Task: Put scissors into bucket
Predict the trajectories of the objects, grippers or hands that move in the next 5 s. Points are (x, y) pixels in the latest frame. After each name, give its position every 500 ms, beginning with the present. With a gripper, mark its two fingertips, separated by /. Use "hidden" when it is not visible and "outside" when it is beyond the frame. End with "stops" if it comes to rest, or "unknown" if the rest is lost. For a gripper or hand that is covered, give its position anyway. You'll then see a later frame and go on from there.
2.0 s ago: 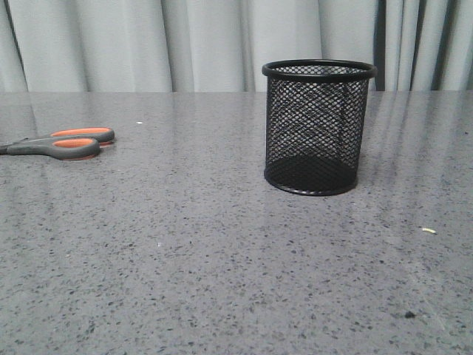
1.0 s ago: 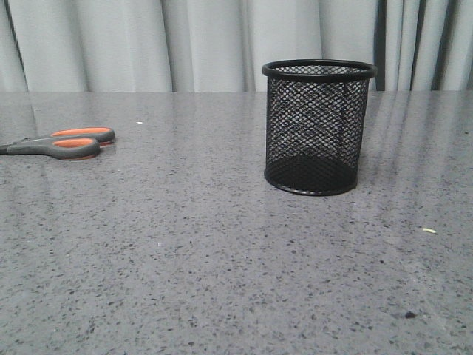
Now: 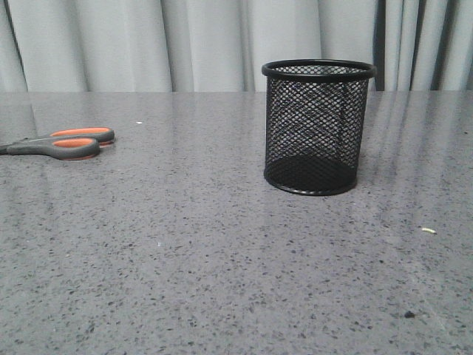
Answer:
grey and orange scissors: (53, 145) (53, 145) (53, 145) (53, 145) (53, 145) (53, 145) (53, 145) (53, 145) (53, 145) (54, 135) (56, 87)
black robot gripper: outside outside outside outside outside (0, 118)/(7, 110) (0, 129)/(7, 119) (7, 158)/(25, 134) (10, 159)/(25, 139) (14, 147)/(24, 136) (13, 100)/(24, 92)

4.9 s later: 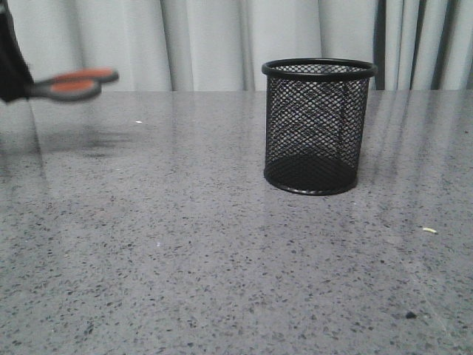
grey and orange scissors: (56, 87) hidden hidden hidden hidden hidden hidden hidden hidden (355, 16) (356, 35)

